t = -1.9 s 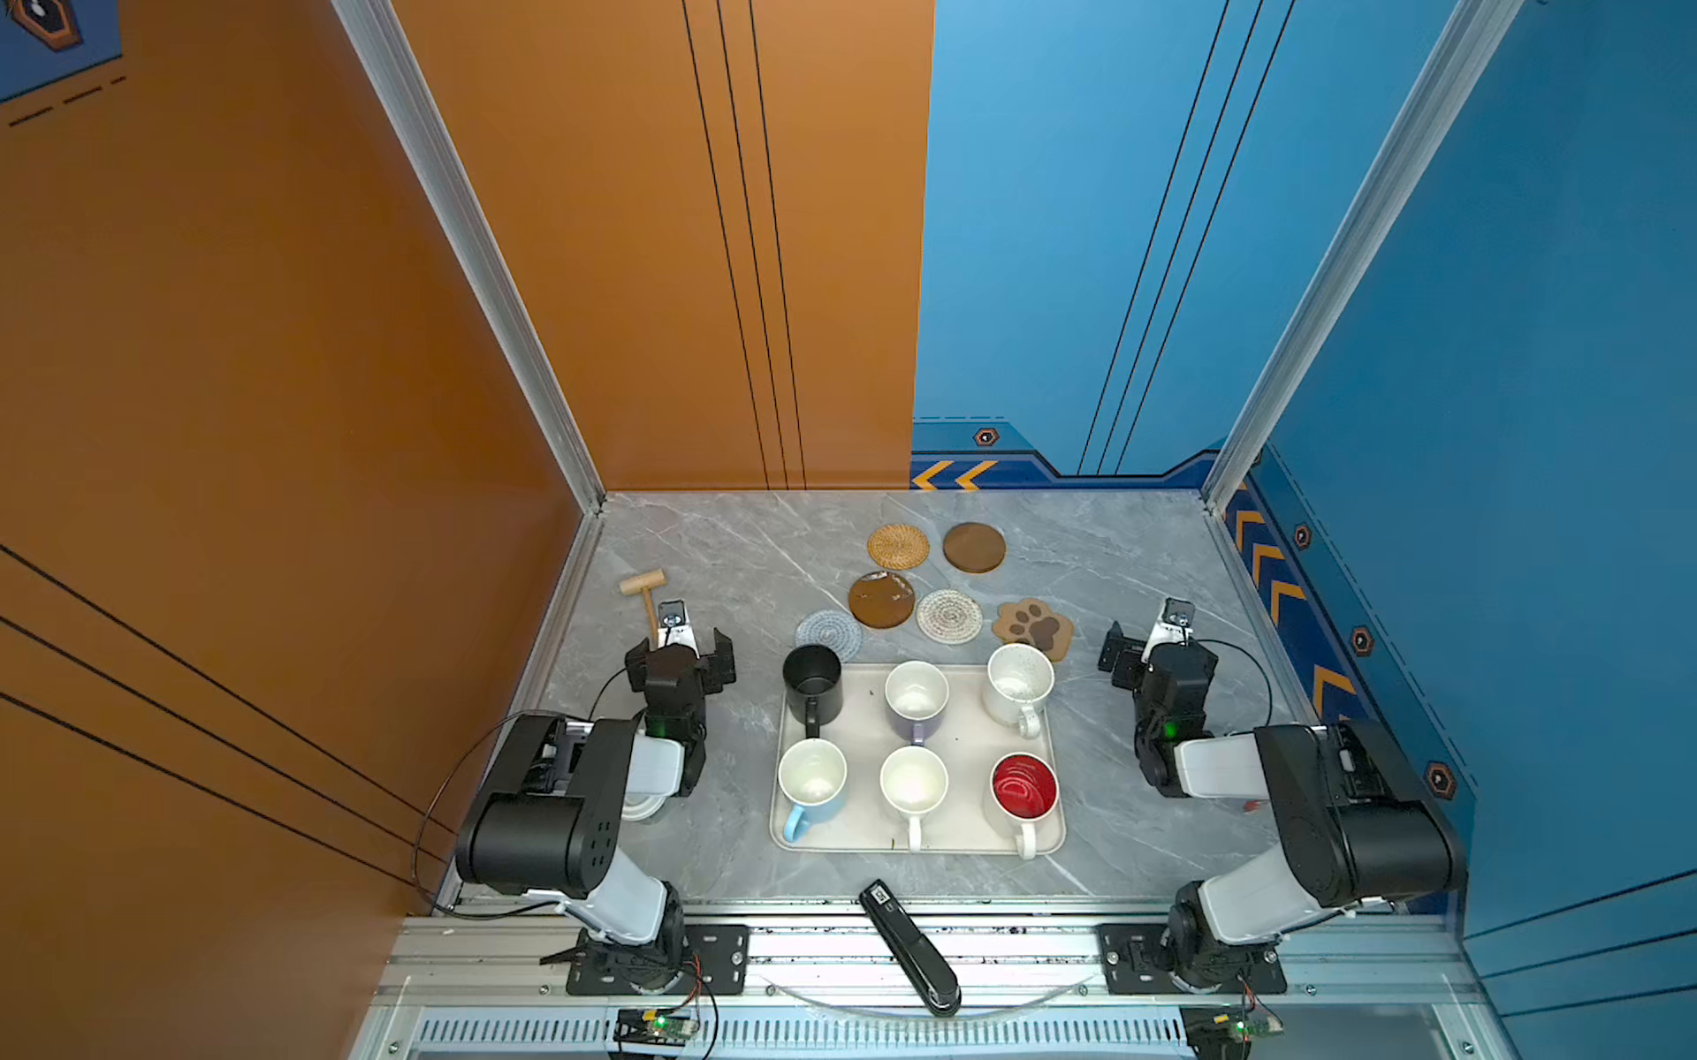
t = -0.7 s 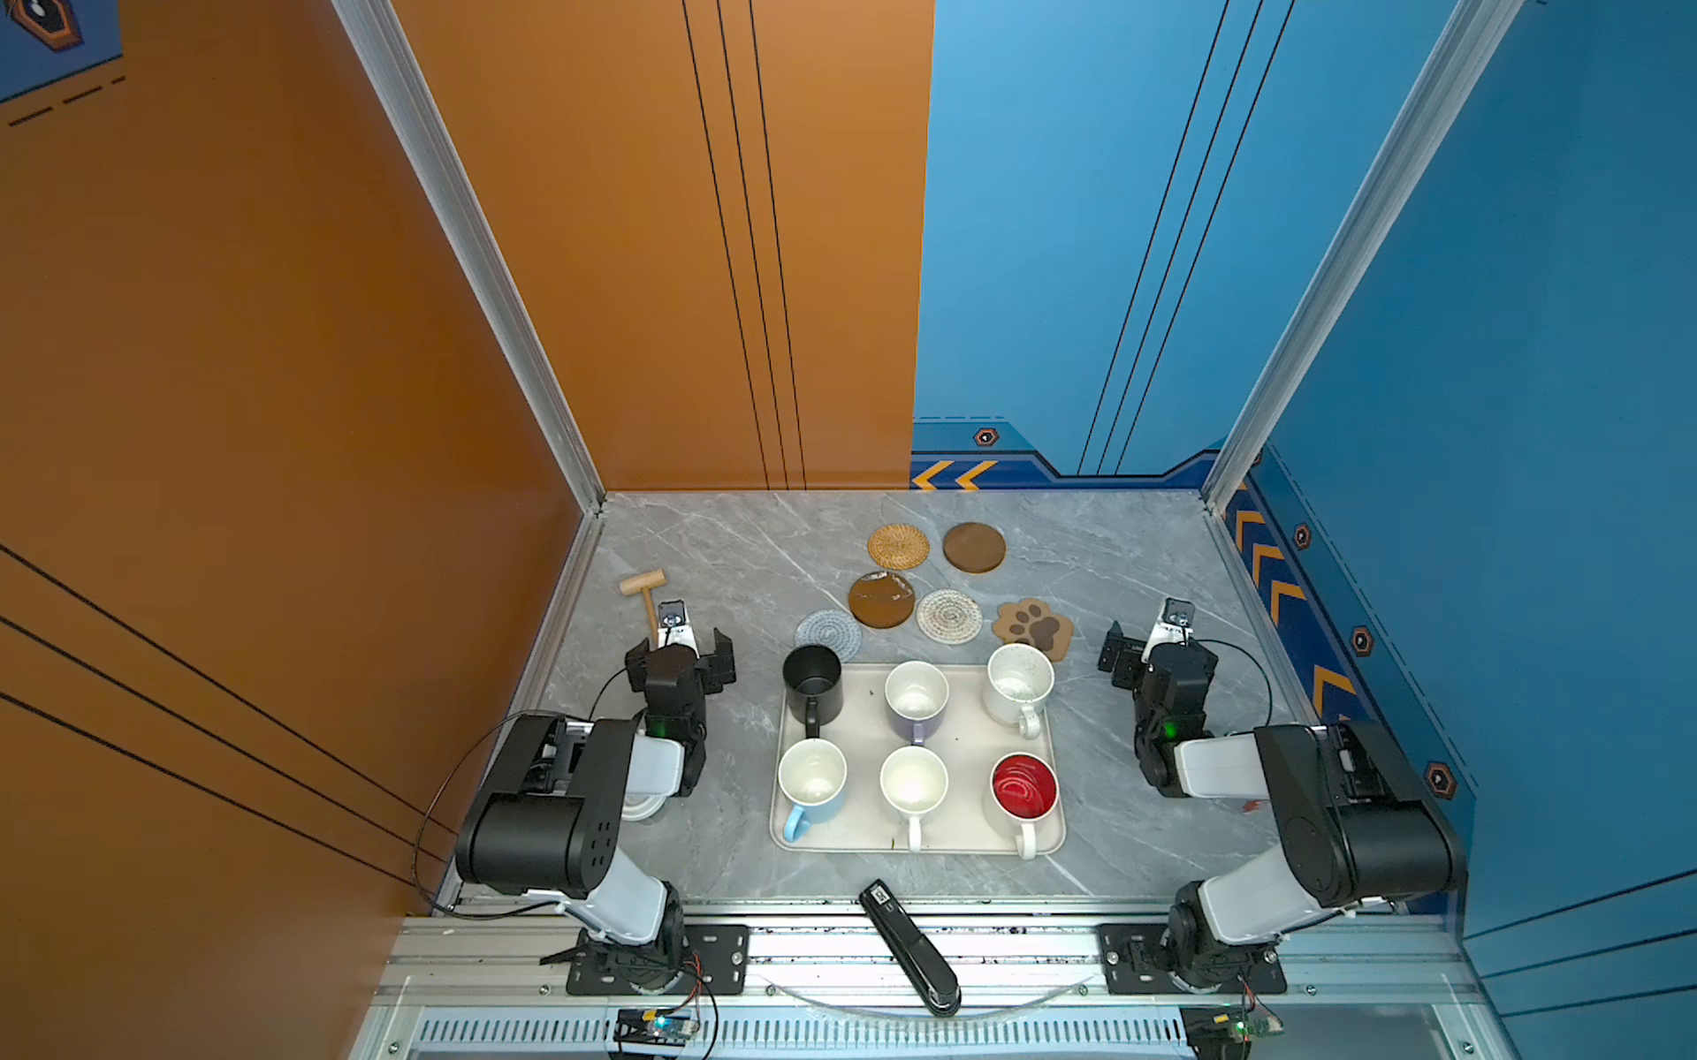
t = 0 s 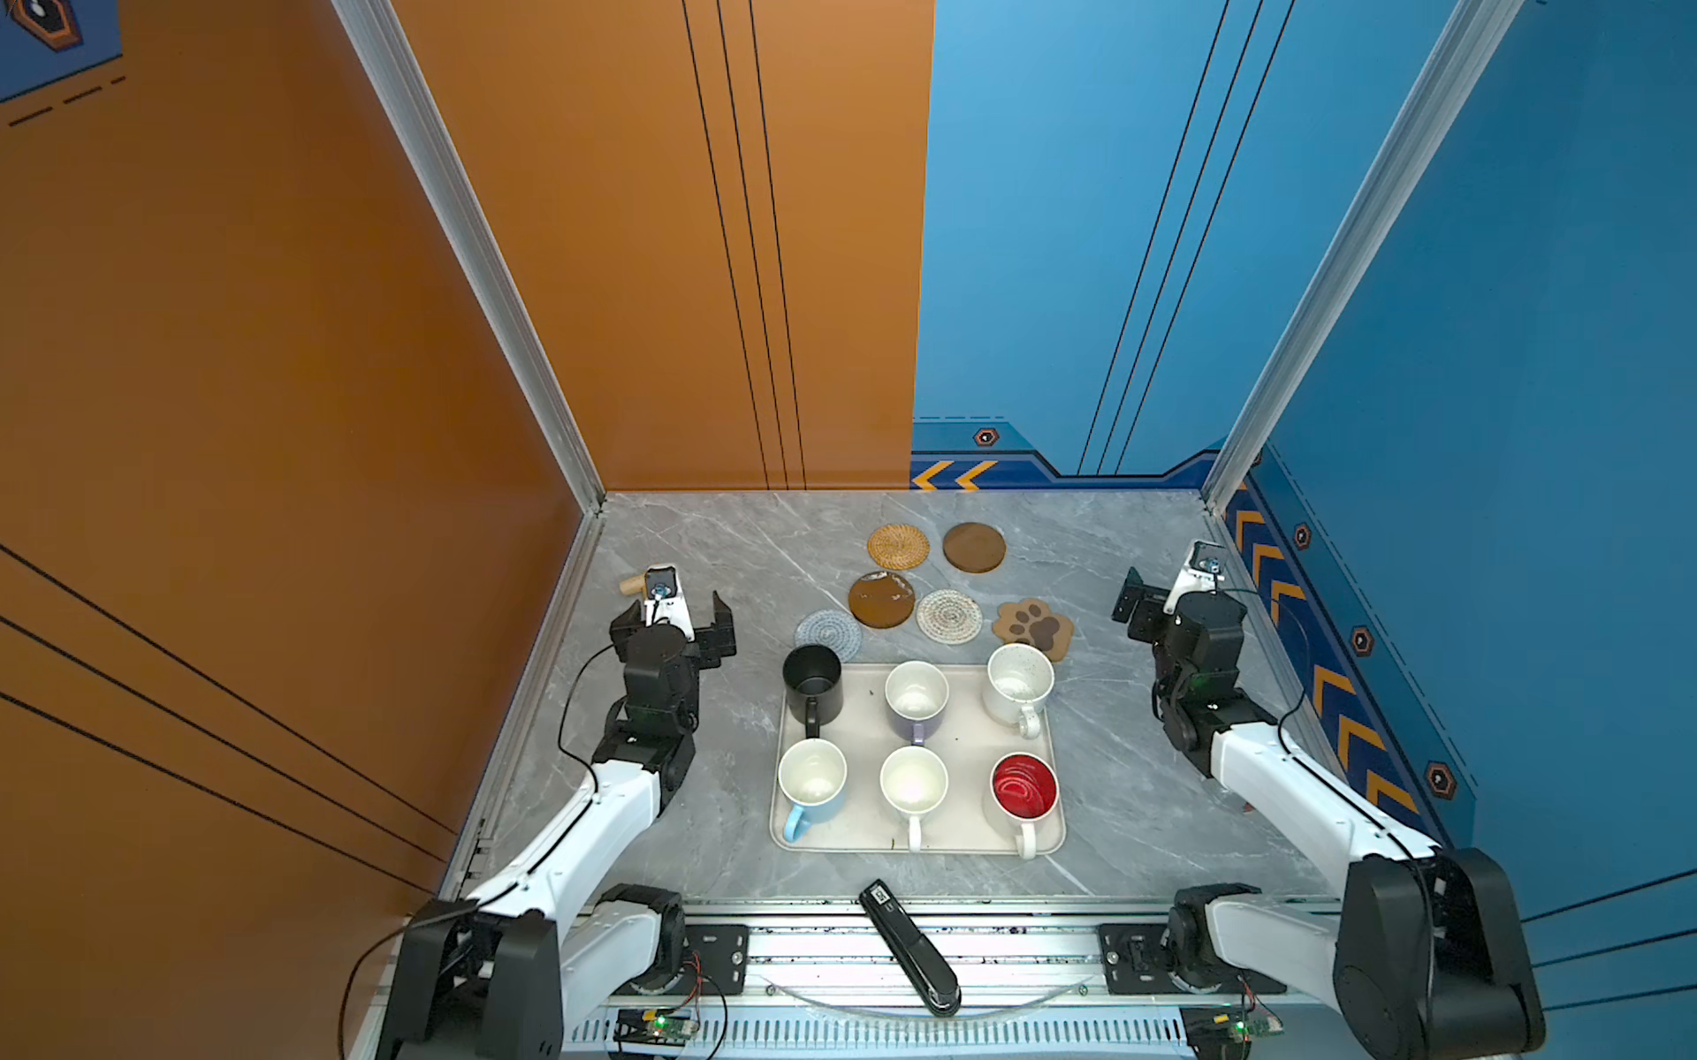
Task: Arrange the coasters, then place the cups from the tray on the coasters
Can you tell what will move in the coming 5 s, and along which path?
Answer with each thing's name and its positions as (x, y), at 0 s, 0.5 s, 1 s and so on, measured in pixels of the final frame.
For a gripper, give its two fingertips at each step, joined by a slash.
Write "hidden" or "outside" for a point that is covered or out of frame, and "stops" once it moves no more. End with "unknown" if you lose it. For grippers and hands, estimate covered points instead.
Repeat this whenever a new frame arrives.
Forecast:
robot's left gripper: (643, 605)/(715, 597) (708, 611)/(774, 616) (764, 606)/(817, 612) (794, 603)/(845, 609) (810, 602)/(861, 608) (809, 602)/(861, 608) (809, 603)/(861, 609) (808, 602)/(861, 608) (804, 612)/(857, 620) stops
robot's right gripper: (1135, 573)/(1208, 590) (1072, 561)/(1131, 566) (1013, 595)/(1056, 596) (1007, 620)/(1048, 619) (1002, 635)/(1043, 635) (1007, 633)/(1047, 634) (1029, 627)/(1069, 630) (1006, 614)/(1049, 613) (991, 616)/(1035, 613) (996, 635)/(1041, 629) (1004, 637)/(1048, 630)

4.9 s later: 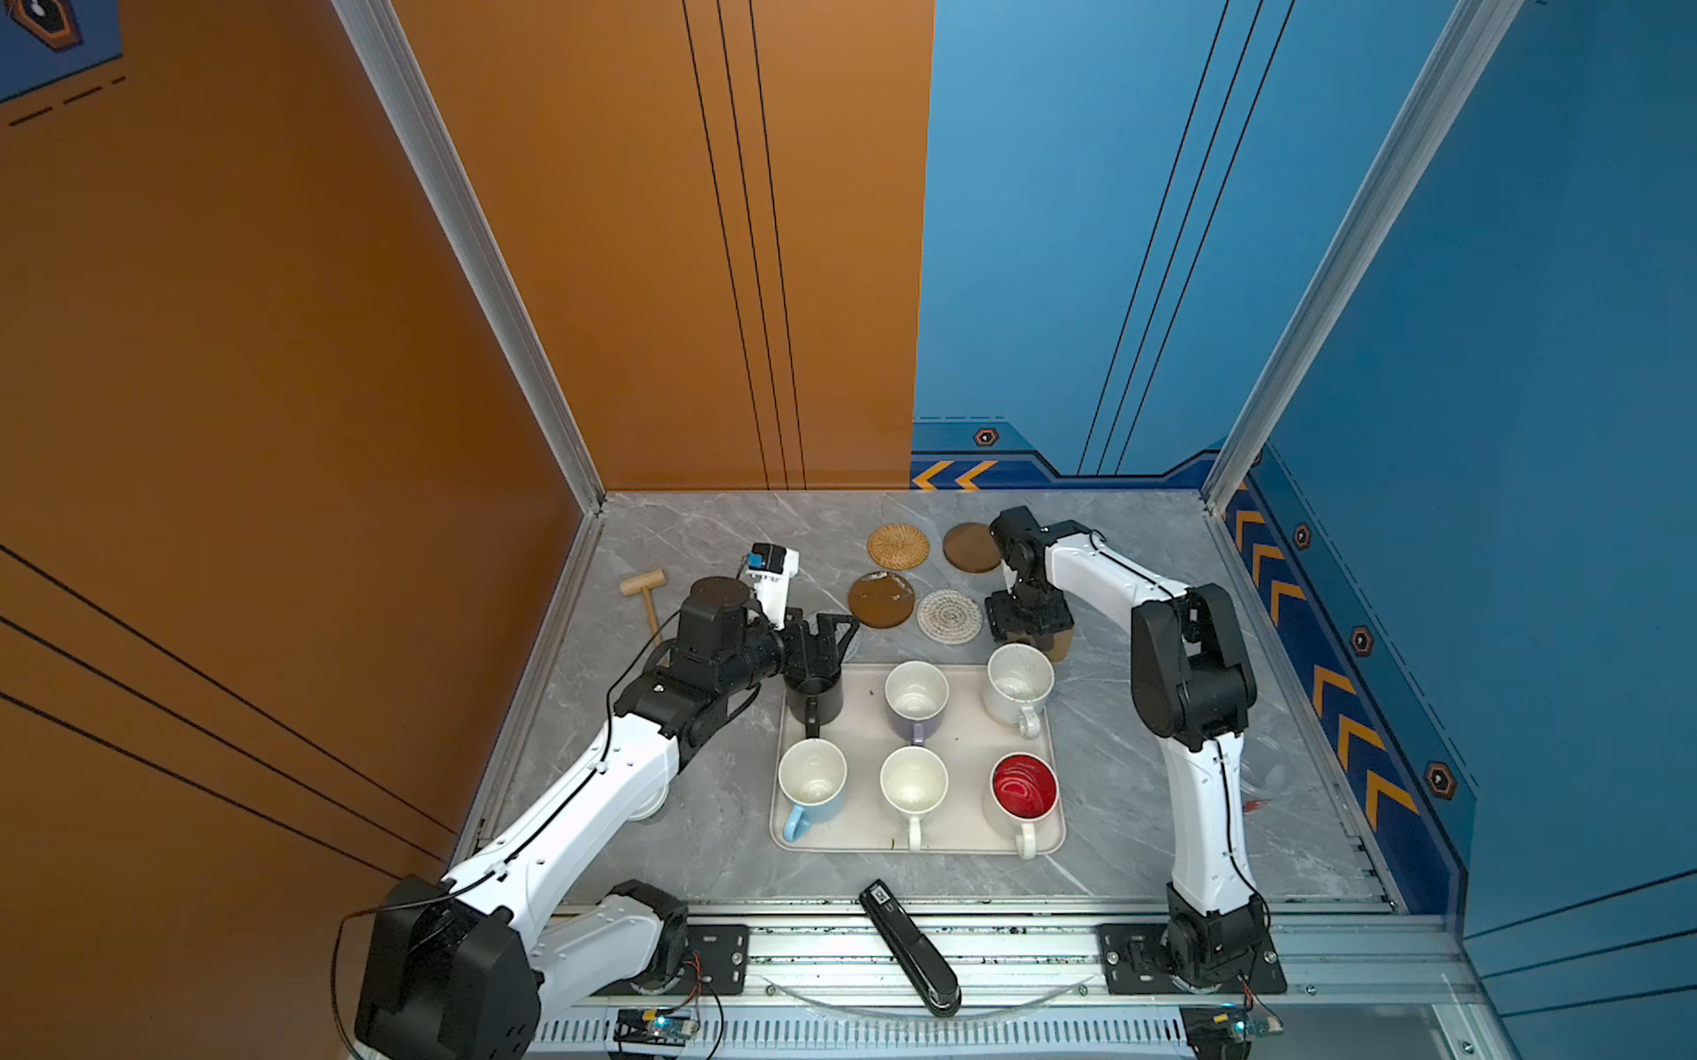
paw-print cork coaster: (1034, 631) (1050, 627) (1065, 624) (1077, 619) (1079, 617) (1079, 617) (1079, 617) (1093, 620) stops
robot's right gripper: (1001, 638)/(1045, 631) (1024, 629)/(1068, 625) (1038, 623)/(1082, 621) (1050, 612)/(1094, 612) (1051, 611)/(1095, 612) (1052, 612)/(1095, 612) (1053, 612)/(1095, 613) (1064, 617)/(1107, 619) (1066, 614)/(1114, 616) (1021, 549)/(1065, 549) (962, 539)/(1002, 543)

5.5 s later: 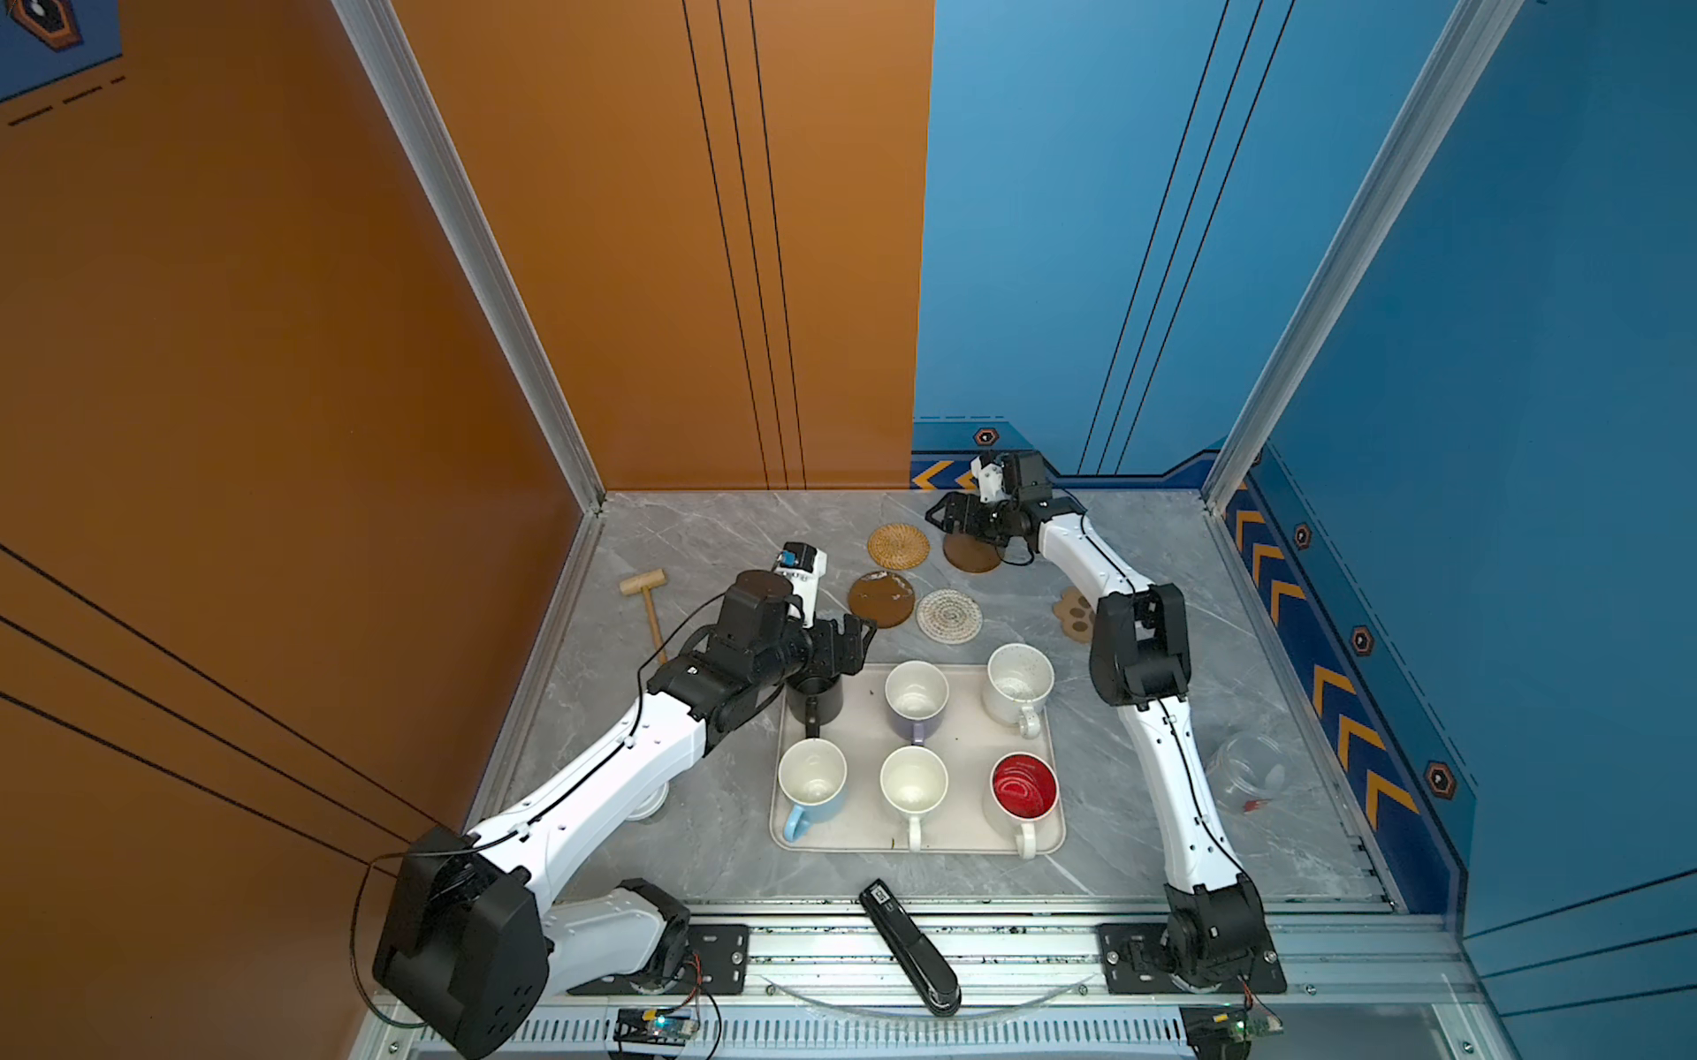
robot's right gripper: (930, 515)/(968, 526) (927, 494)/(957, 510) (923, 494)/(952, 510) (929, 506)/(960, 522) (935, 524)/(974, 532) (934, 552)/(983, 543) (953, 555)/(1004, 544) (965, 550)/(1016, 543) (974, 564)/(1025, 560) (982, 570)/(1032, 567) (958, 498)/(1010, 500)

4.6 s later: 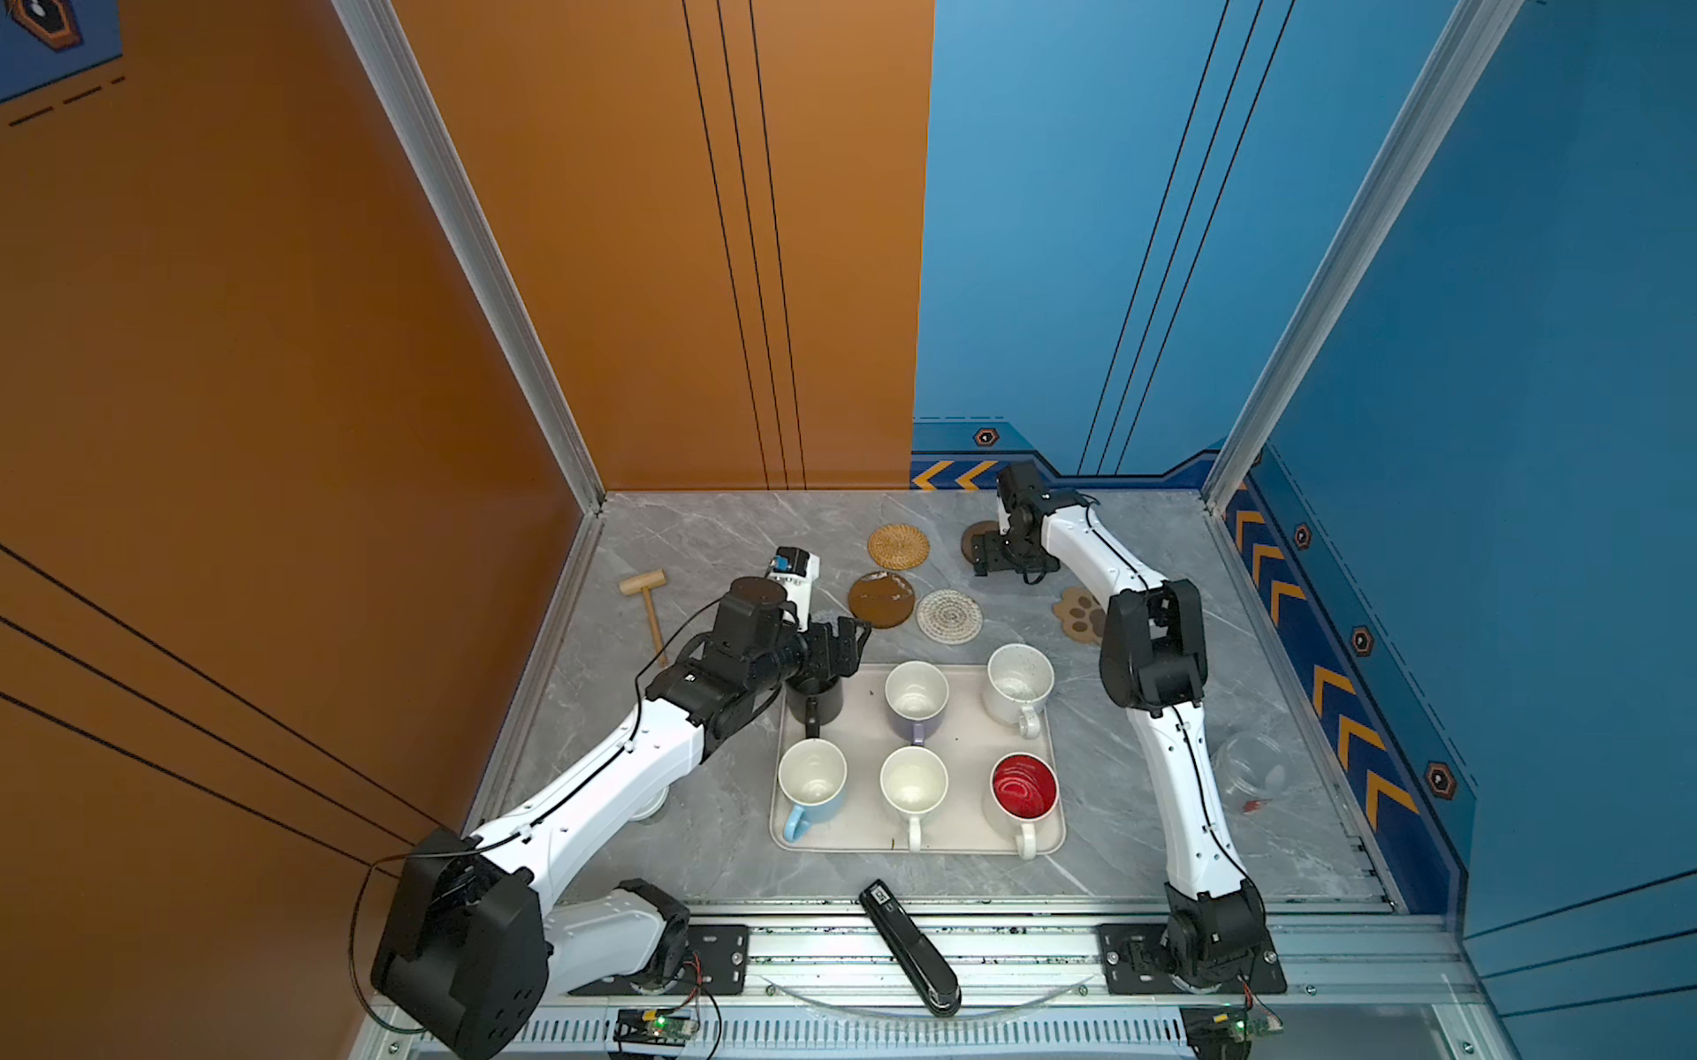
matte brown wooden coaster: (992, 546) (992, 546) (992, 546) (991, 547) (988, 552) (982, 562) (993, 580) (1004, 594) (1013, 606) stops
robot's right gripper: (979, 566)/(1030, 563) (956, 500)/(1007, 503) (957, 505)/(1005, 510) (953, 507)/(999, 513) (952, 514)/(998, 518) (952, 543)/(1001, 538) (960, 563)/(1008, 552) (975, 576)/(1021, 566) (980, 586)/(1026, 577) stops

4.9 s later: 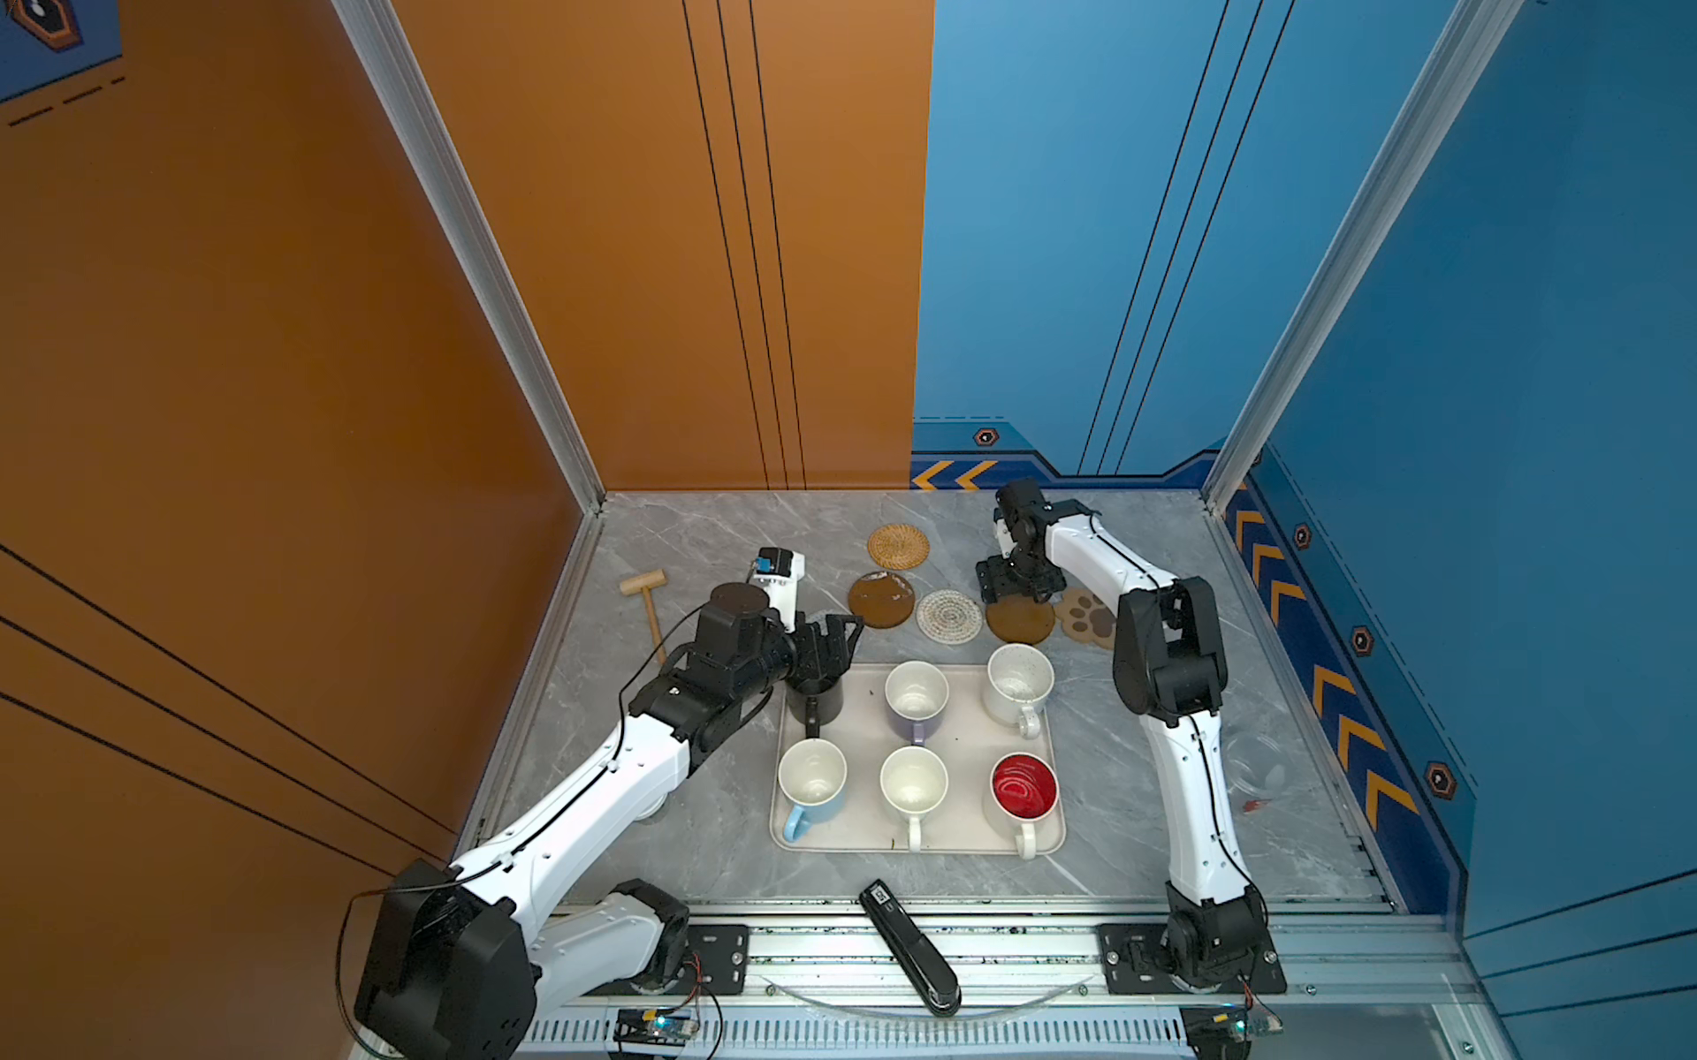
robot's left gripper: (806, 617)/(861, 622) (804, 611)/(856, 614) (797, 596)/(806, 596) (816, 608)/(818, 608) (828, 618)/(829, 618) (833, 627)/(835, 627) (832, 620)/(833, 620) (822, 608)/(824, 607) (814, 600)/(816, 599) (817, 600)/(818, 599) (830, 569)/(832, 569)
robot's right gripper: (988, 596)/(1035, 588) (981, 549)/(1032, 541) (948, 588)/(958, 586) (932, 606)/(939, 605) (942, 618)/(947, 618) (947, 617)/(951, 617) (954, 617)/(958, 617) (961, 615)/(963, 615) (965, 612)/(967, 612) (960, 607)/(964, 607) (936, 576)/(940, 576)

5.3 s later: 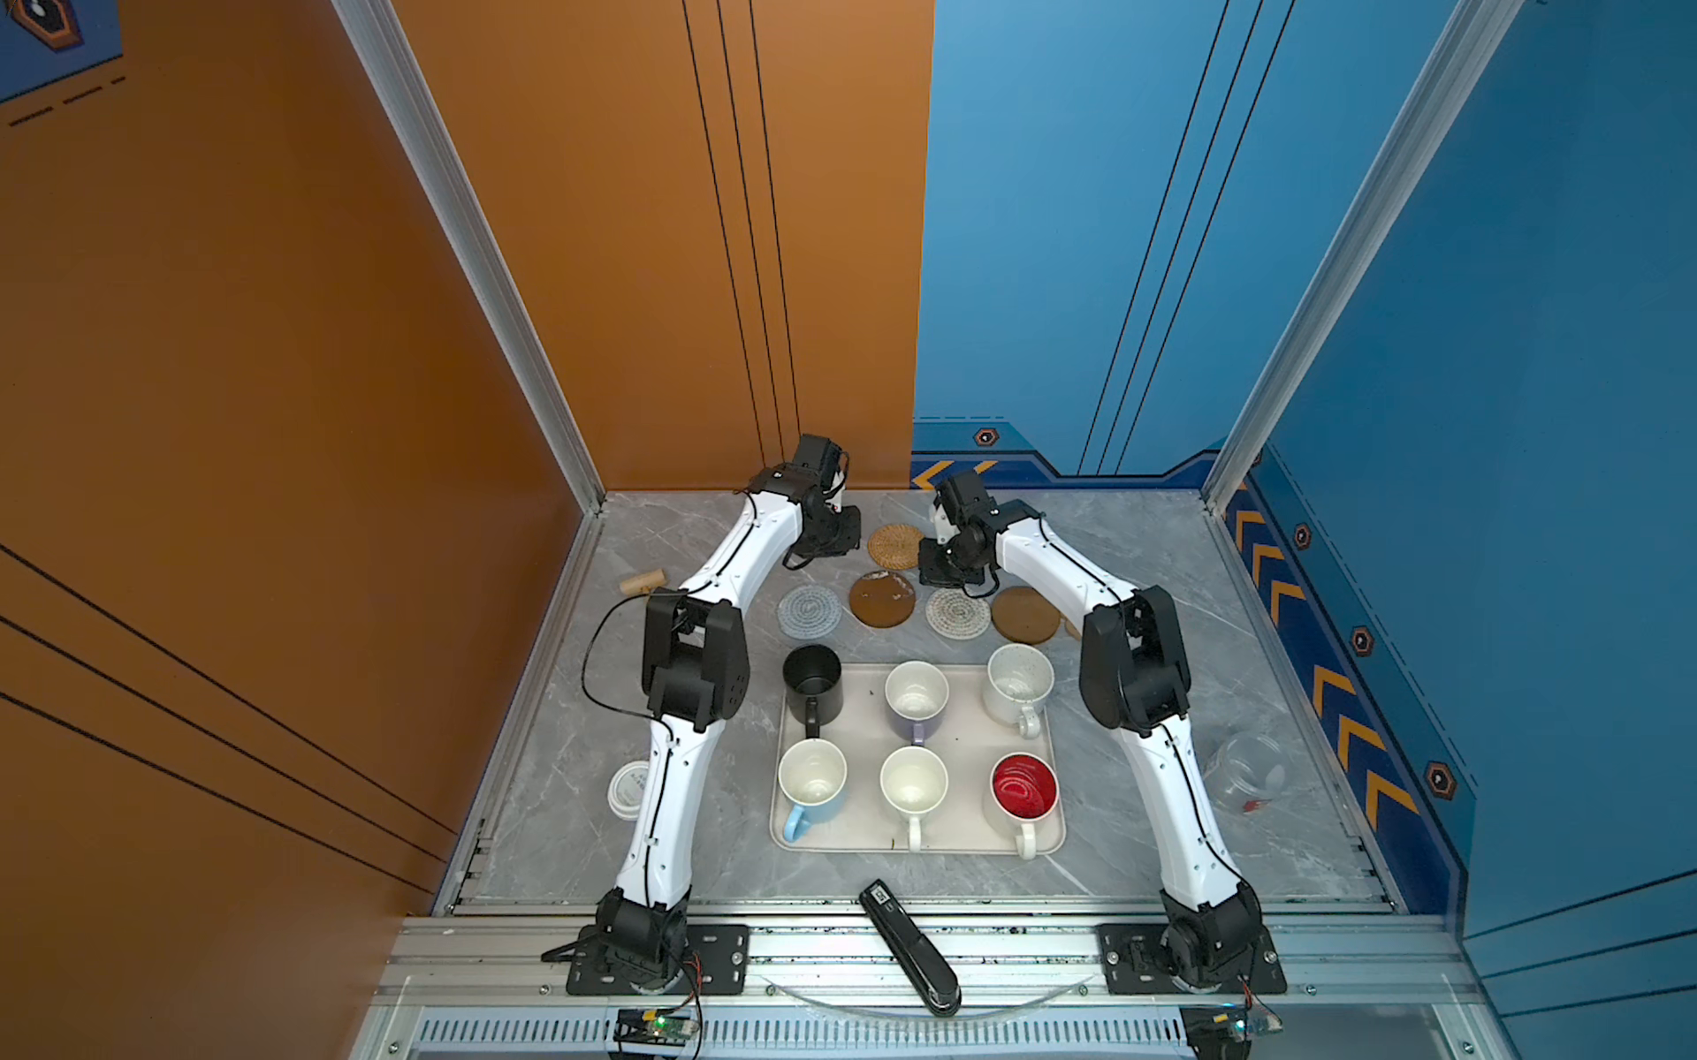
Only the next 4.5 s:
robot's left gripper: (847, 547)/(849, 547) (857, 568)/(858, 567) (858, 569)/(860, 568) (859, 566)/(861, 566) (860, 573)/(862, 573) (860, 577)/(861, 577) (857, 584)/(858, 584) (854, 586)/(855, 586) (848, 570)/(849, 569) (843, 563)/(845, 563)
robot's right gripper: (923, 577)/(928, 578) (913, 579)/(917, 580) (913, 580)/(918, 581) (912, 579)/(916, 580) (911, 578)/(916, 579) (907, 582)/(911, 583) (906, 586)/(910, 587) (907, 589)/(911, 590) (915, 567)/(921, 568) (909, 537)/(913, 538)

